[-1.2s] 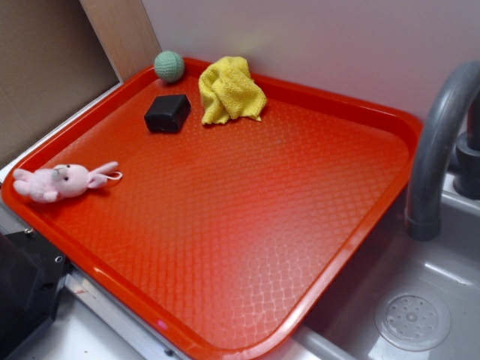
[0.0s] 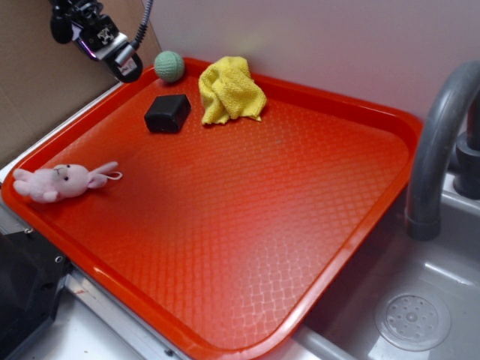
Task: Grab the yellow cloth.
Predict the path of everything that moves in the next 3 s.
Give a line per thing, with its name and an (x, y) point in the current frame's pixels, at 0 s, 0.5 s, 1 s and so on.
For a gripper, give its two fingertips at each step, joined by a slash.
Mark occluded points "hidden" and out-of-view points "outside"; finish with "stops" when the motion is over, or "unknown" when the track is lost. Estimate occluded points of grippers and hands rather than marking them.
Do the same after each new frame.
yellow cloth: (230, 92) (230, 92) (230, 92) (224, 89) (184, 87) (115, 89) (110, 97)
black robot gripper: (133, 78)/(127, 60) (180, 89)/(169, 67) (226, 99)/(210, 74) (239, 99)/(227, 79) (198, 93)/(193, 80) (122, 95)/(123, 82) (115, 103)/(117, 92)

